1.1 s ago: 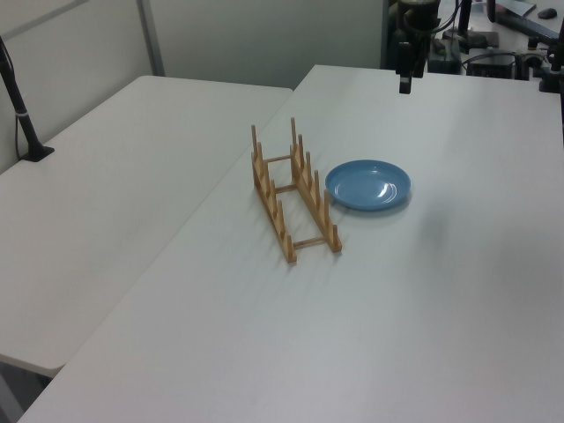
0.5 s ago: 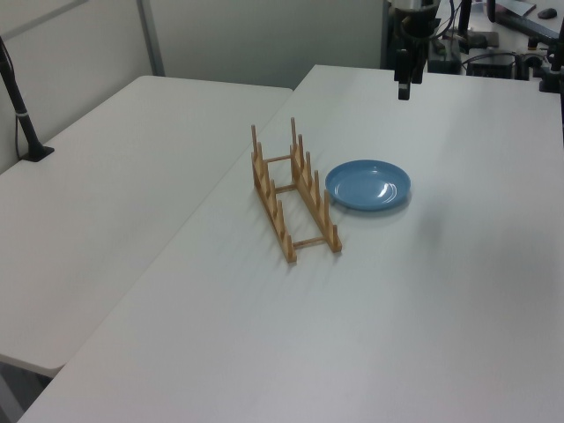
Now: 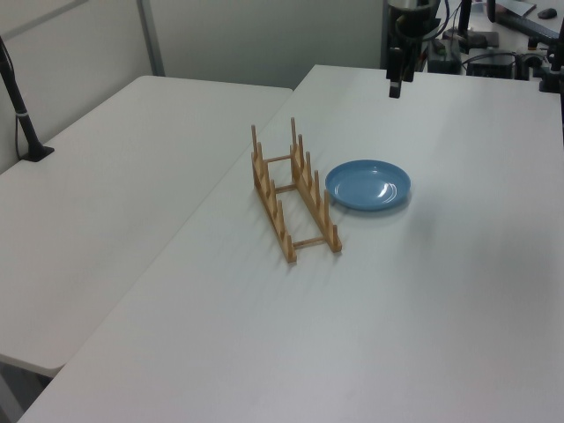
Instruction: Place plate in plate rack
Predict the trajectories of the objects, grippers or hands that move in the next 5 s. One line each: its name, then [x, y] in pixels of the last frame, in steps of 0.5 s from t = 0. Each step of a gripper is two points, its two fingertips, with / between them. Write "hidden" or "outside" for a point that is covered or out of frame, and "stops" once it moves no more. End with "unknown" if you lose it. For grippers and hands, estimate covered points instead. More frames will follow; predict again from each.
blue plate: [368, 185] [368, 185] [368, 185] [368, 185] [368, 185] [367, 185] [366, 183] [368, 174] [371, 132] [366, 77] [338, 51]
gripper: [407, 83]/[395, 97] [400, 86]/[387, 99] [398, 120]/[390, 131] [397, 143]/[389, 153] [389, 156]/[382, 164] [383, 162]/[378, 168] [379, 164]/[378, 165] [379, 157]/[378, 158] [389, 120]/[388, 121] [374, 48]/[373, 48] [346, 9]/[346, 11]

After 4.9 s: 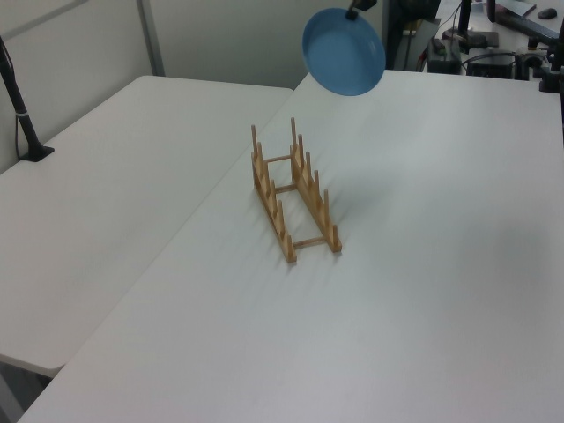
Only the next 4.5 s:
blue plate: [344, 52] [320, 50] [306, 69] [298, 104] [294, 124] [294, 146] [295, 157] stops
gripper: [349, 16]/[349, 17] [330, 7]/[330, 9] [317, 21]/[316, 23] [304, 60]/[304, 62] [299, 76]/[299, 78] [297, 99]/[297, 101] [297, 93]/[295, 121] [306, 97]/[287, 132] [339, 96]/[313, 111] [405, 65]/[386, 78]

